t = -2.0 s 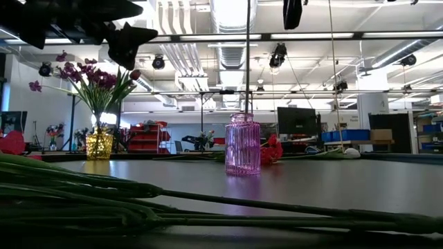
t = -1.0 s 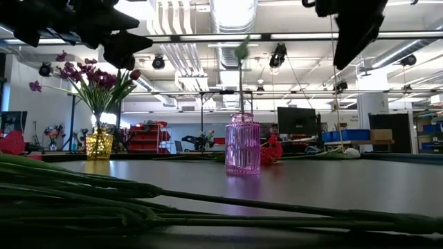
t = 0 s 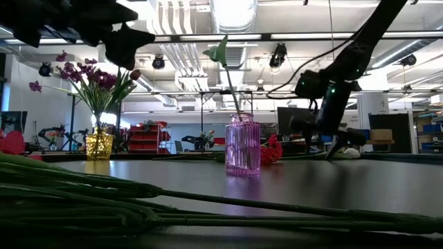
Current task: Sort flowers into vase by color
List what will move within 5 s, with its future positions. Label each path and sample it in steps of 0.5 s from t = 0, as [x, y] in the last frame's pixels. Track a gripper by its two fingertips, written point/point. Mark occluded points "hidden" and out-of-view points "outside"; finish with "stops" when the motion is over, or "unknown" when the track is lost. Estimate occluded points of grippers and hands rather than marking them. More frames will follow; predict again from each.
long-stemmed white tulip: [322, 155] [322, 155] [311, 141] [302, 148] [301, 159] [301, 159] [298, 146] [295, 129] [326, 131] [348, 148] [352, 157]
red flower bunch: [235, 154] [235, 154] [235, 154] [235, 154] [235, 154] [235, 154] [241, 151] [248, 149] [265, 150] [275, 153] [276, 155]
left gripper: [155, 37]/[138, 15] [163, 16]/[147, 0] [149, 25]/[130, 0] [145, 47]/[133, 27] [150, 61]/[144, 44] [150, 60]/[145, 41] [149, 60]/[142, 40] [147, 60]/[140, 40] [146, 59]/[140, 39] [146, 57]/[140, 37] [145, 47]/[137, 28]
right gripper: [308, 154]/[327, 159] [311, 154]/[321, 158] [308, 138]/[313, 140] [293, 83]/[297, 85] [281, 88]/[286, 89] [274, 145]/[281, 145] [282, 146]/[288, 146] [294, 134]/[298, 134] [322, 129]/[327, 129] [346, 145]/[351, 145] [356, 161]/[360, 161]

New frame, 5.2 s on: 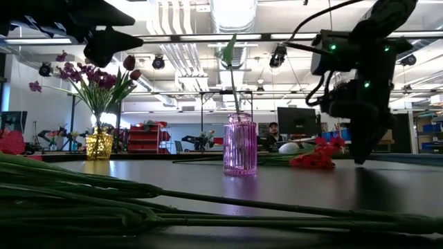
long-stemmed white tulip: [352, 158] [339, 107] [288, 38] [262, 31] [248, 29] [252, 46] [265, 53] [271, 53] [270, 51] [262, 50] [258, 50]
red flower bunch: [276, 155] [296, 154] [296, 154] [296, 154] [296, 154] [296, 154] [296, 154] [298, 154] [280, 155] [276, 155] [276, 155]
left gripper: [143, 42]/[135, 21] [147, 41]/[140, 20] [157, 35]/[150, 10] [169, 50]/[164, 27] [178, 72]/[178, 54] [192, 109]/[195, 99] [211, 137]/[214, 133] [221, 163]/[224, 160] [207, 164]/[209, 161] [199, 165]/[202, 161] [201, 143]/[204, 136]
right gripper: [357, 163]/[361, 163] [325, 104]/[328, 105] [278, 26]/[280, 29] [254, 17]/[256, 21] [242, 14]/[242, 18] [240, 39]/[243, 47] [265, 21]/[269, 41] [294, 0]/[289, 21] [325, 0]/[310, 22] [331, 67]/[341, 91] [294, 106]/[311, 127]

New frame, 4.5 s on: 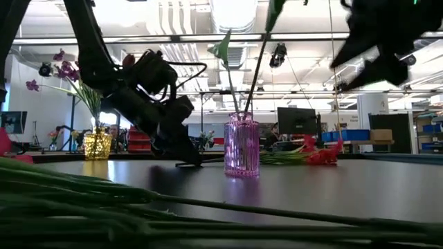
red flower bunch: [276, 155] [276, 155] [276, 156] [284, 141] [277, 41] [273, 12] [250, 25] [245, 34] [233, 56] [228, 71] [228, 71]
left gripper: [199, 165]/[202, 161] [201, 143]/[204, 136] [187, 127]/[188, 117] [170, 125]/[166, 111] [162, 86]/[149, 64] [159, 41]/[135, 11] [156, 50]/[128, 19] [145, 69]/[119, 25] [129, 83]/[110, 28] [109, 63]/[76, 1] [94, 90]/[30, 38]
right gripper: [331, 67]/[341, 91] [294, 106]/[311, 127] [260, 137]/[270, 161] [267, 141]/[272, 147] [271, 46]/[273, 50] [277, 6]/[279, 10] [254, 1]/[256, 5] [249, 9]/[251, 14] [250, 20]/[253, 27] [282, 1]/[289, 12] outside

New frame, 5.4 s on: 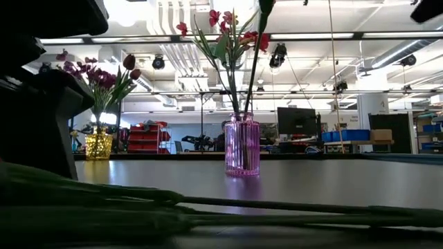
red flower bunch: [152, 204] [176, 104] [253, 66] [253, 43] [263, 59] [301, 50] [340, 41] [362, 32] [319, 26] [276, 21] [247, 20]
left gripper: [78, 187]/[66, 176] [163, 86]/[145, 93] [253, 45]/[260, 31] [287, 19]/[294, 8] [294, 36]/[305, 22] [239, 54]/[246, 43] [183, 73]/[187, 65] [139, 87]/[140, 80] [143, 83]/[139, 72] [146, 78]/[137, 64] [148, 74]/[135, 56]
right gripper: [411, 17]/[417, 0] [412, 35]/[422, 38] [353, 50]/[419, 36] [343, 75]/[388, 59] [347, 109]/[353, 45] [358, 85]/[363, 46] [369, 61]/[373, 47] [367, 39]/[371, 45] [318, 24]/[321, 29] [269, 9]/[272, 12] [231, 0]/[234, 4]

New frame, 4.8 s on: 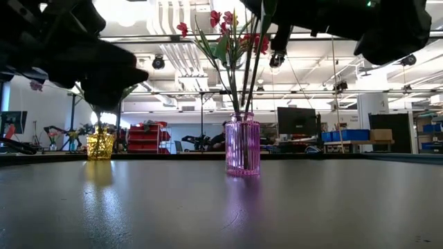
red flower bunch: [228, 71] [234, 71] [240, 70] [236, 69] [236, 68] [239, 70] [244, 71] stops
red flower bunch: [251, 17] [244, 29] [237, 46] [232, 52] [232, 55] [236, 60] [239, 61] stops
left gripper: [148, 75]/[136, 59] [144, 63]/[130, 44] [129, 50]/[115, 30] [119, 47]/[107, 28] [120, 48]/[110, 30] [121, 61]/[114, 46] [123, 73]/[117, 59] [125, 79]/[118, 67] [132, 69]/[127, 61] [120, 48]/[112, 40] [111, 37]/[102, 29]
right gripper: [239, 0]/[242, 2] [221, 12]/[224, 18] [210, 35]/[214, 43] [213, 40]/[217, 49] [226, 47]/[229, 55] [232, 39]/[237, 51] [250, 10]/[255, 30] [280, 9]/[279, 24] [314, 13]/[313, 19] [346, 21]/[347, 24] [350, 29]/[352, 32]

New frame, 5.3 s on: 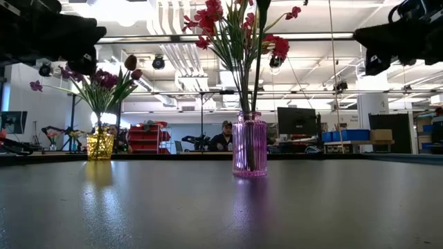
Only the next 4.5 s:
left gripper: [106, 31]/[96, 22] [112, 41]/[105, 33] [115, 47]/[108, 38] [116, 48]/[109, 40] [116, 50]/[110, 41] [115, 54]/[109, 46] [112, 59]/[107, 53] [110, 65]/[105, 60] [109, 71]/[106, 66] [110, 74]/[107, 71]
right gripper: [353, 34]/[355, 37] [367, 17]/[369, 21] [369, 15]/[372, 19] [365, 21]/[367, 26] [360, 28]/[362, 33] [356, 35]/[358, 39] [353, 42]/[355, 46] [351, 49]/[352, 53] stops

